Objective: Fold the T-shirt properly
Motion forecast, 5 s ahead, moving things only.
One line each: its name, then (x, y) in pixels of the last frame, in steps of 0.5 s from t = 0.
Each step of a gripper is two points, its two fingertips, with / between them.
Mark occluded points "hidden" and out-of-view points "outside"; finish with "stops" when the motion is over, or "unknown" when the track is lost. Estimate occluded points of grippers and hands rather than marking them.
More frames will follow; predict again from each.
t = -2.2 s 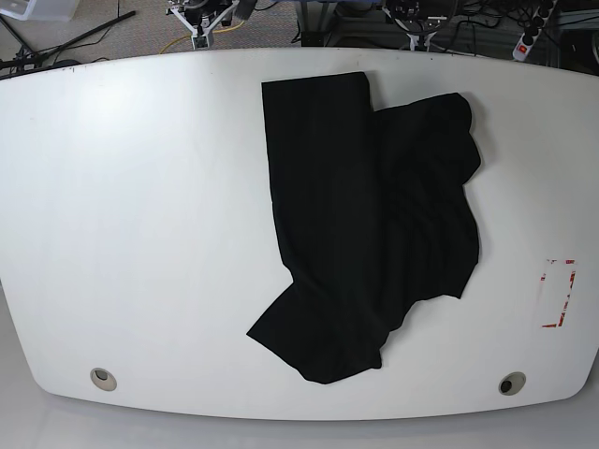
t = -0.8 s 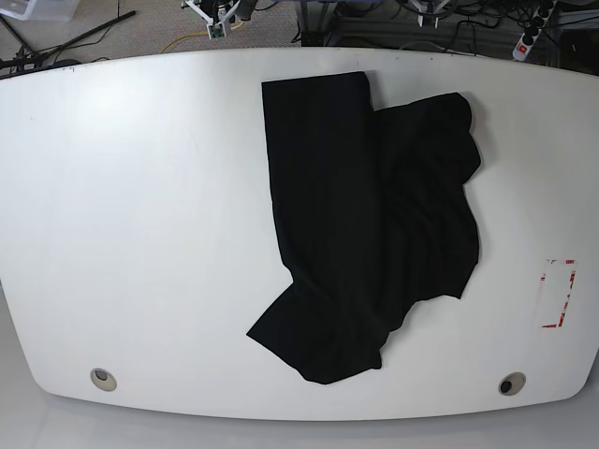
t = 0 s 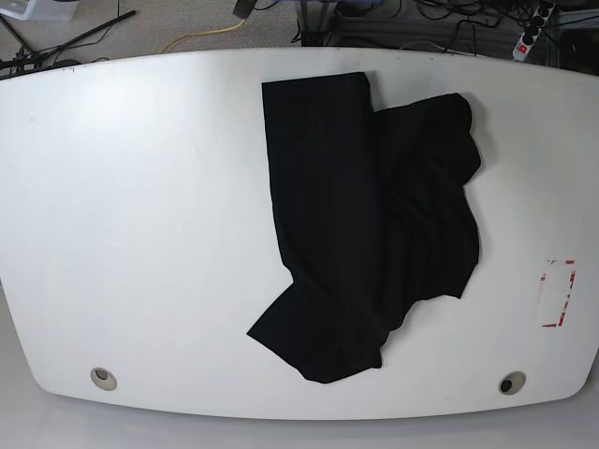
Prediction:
robot's left gripper: outside outside (488, 14)/(458, 12) (485, 26)/(454, 26) (515, 55)/(476, 57) (548, 73)/(509, 78) (547, 80)/(508, 85) (540, 84)/(501, 88) (501, 107)/(461, 108) (475, 120)/(436, 116) (479, 105)/(441, 102)
robot's right gripper: outside (202, 7)/(186, 9) (202, 64)/(186, 68) (220, 110)/(203, 114) (258, 175)/(224, 188) (271, 243)/(240, 253) (281, 248)/(255, 249) (298, 246)/(277, 247) (285, 241)/(283, 242) stops

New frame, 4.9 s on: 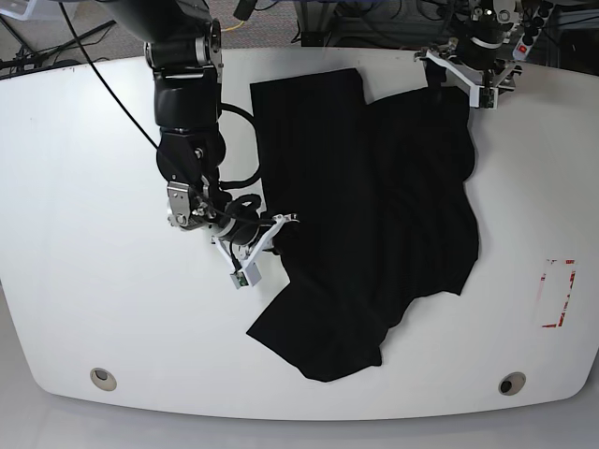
black T-shirt: (358, 215) (358, 214) (358, 212) (357, 209) (357, 209) (358, 208) (355, 209) (350, 212) (342, 226) (328, 254) (369, 324)
robot's left gripper: (477, 104)/(440, 100) (475, 104)/(437, 100) (463, 99)/(440, 96) (471, 103)/(441, 96) (468, 90)/(438, 79) (470, 88)/(441, 76) (461, 90)/(441, 82) (456, 97)/(454, 96) (493, 153)/(491, 153) (557, 219)/(555, 219) outside
robot's right gripper: (282, 247)/(281, 247) (282, 245)/(281, 245) (282, 245)/(281, 245) (282, 244)/(281, 245) (282, 243)/(281, 243) (282, 238)/(280, 238) (282, 238)/(280, 238) (281, 239)/(280, 239) (225, 257)/(224, 257) (187, 333)/(186, 333) (155, 425)/(153, 425)

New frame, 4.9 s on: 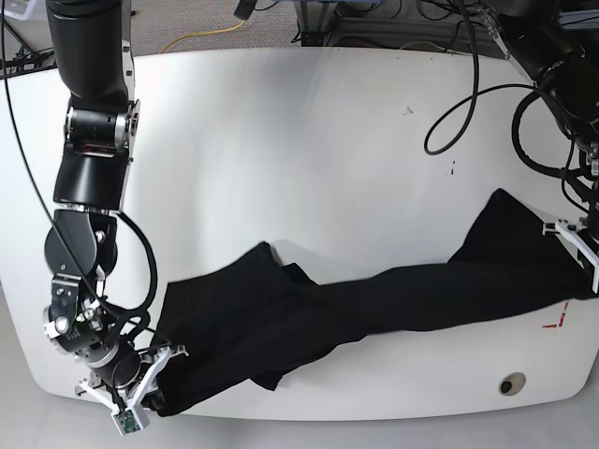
black T-shirt: (361, 311) (402, 379) (365, 333) (366, 282) (366, 230) (368, 188) (371, 184) (375, 180) stops
robot's left gripper: (597, 287)/(594, 286) outside outside outside/(597, 206) (565, 129)/(563, 128) (557, 93)/(555, 93) (567, 92)/(565, 91) (581, 115)/(558, 110) (597, 116)/(576, 112) outside/(593, 126) outside
robot's right gripper: (159, 403)/(158, 403) outside (112, 413)/(110, 413) (131, 271)/(129, 272) (153, 182)/(152, 183) (155, 159)/(153, 159) (156, 163)/(155, 163) (162, 167)/(161, 167) (166, 169)/(164, 169) (179, 172)/(170, 173) (194, 227)/(159, 228)

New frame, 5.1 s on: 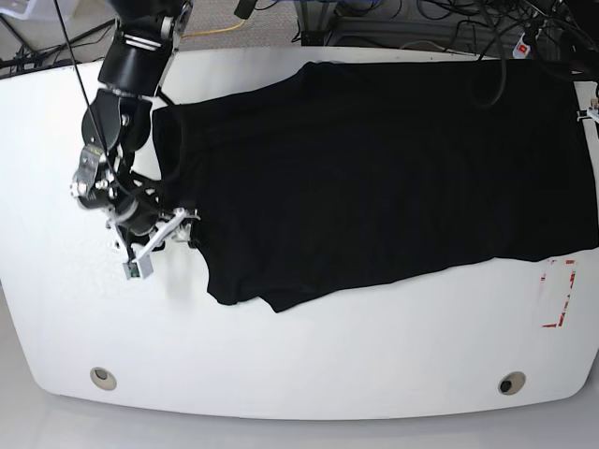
black T-shirt: (377, 179) (377, 179) (377, 179) (377, 179) (377, 179) (376, 180) (376, 180) (376, 180) (375, 180) (366, 192) (346, 236)
robot's left gripper: outside outside outside outside outside outside/(586, 208) (597, 204)/(571, 215) outside/(583, 200) (589, 206)/(571, 212) (580, 240)/(579, 240) (589, 278)/(588, 278)
robot's right gripper: (195, 242)/(161, 242) (206, 297)/(175, 290) (222, 295)/(193, 289) (243, 293)/(225, 290) (235, 291)/(232, 290) (235, 291)/(232, 290) (234, 291)/(231, 290) (234, 291)/(231, 290) (234, 291)/(231, 290) (204, 301)/(202, 301) (171, 335)/(168, 335)

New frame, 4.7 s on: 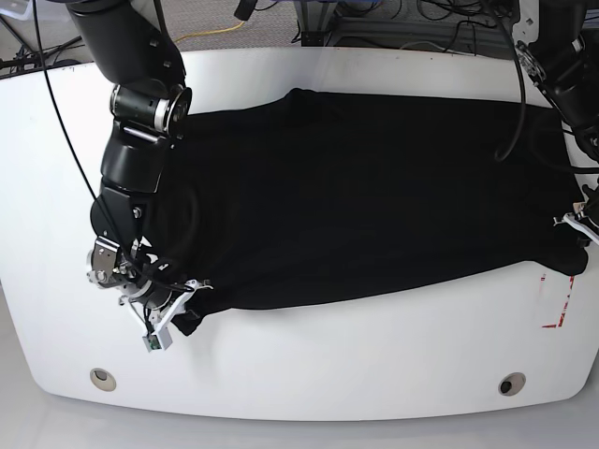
black T-shirt: (360, 199) (337, 261) (384, 402) (363, 343) (342, 274) (334, 220) (336, 198) (338, 189) (339, 185) stops
robot's left gripper: (582, 250)/(581, 250) outside outside outside outside (592, 170)/(591, 170) (587, 143)/(586, 143) outside/(578, 130) outside/(591, 156) (578, 131)/(557, 129) (573, 133)/(553, 131)
robot's right gripper: (189, 313)/(187, 313) (155, 383)/(152, 383) outside (101, 439)/(98, 440) (128, 262)/(125, 262) (146, 183)/(144, 184) (159, 140)/(148, 143) (151, 106)/(119, 110) (156, 116)/(126, 120) (155, 119)/(133, 119) (153, 77)/(132, 78)

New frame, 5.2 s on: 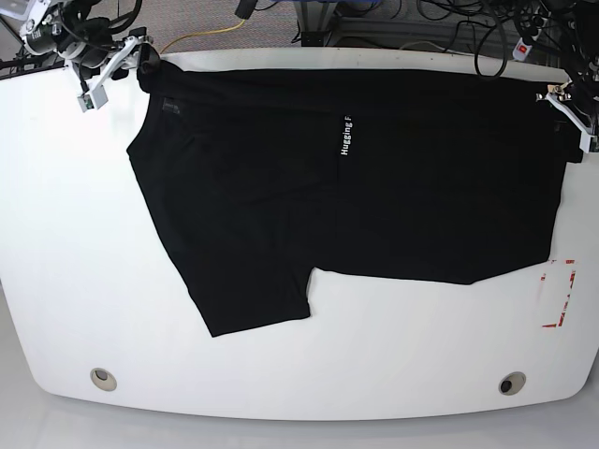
robot's left gripper: (573, 134)/(553, 131) (586, 149)/(565, 145) (584, 167)/(562, 163) (588, 171)/(566, 169) (588, 173)/(566, 170) outside/(578, 203) (597, 211)/(569, 212) (565, 223)/(537, 226) (563, 233)/(537, 239) (546, 241)/(522, 242) (517, 250)/(515, 250)
robot's right gripper: (151, 68)/(124, 72) (163, 87)/(136, 93) (148, 167)/(118, 171) (159, 225)/(132, 227) (166, 222)/(141, 222) (190, 221)/(165, 221) (182, 220)/(180, 220) stops

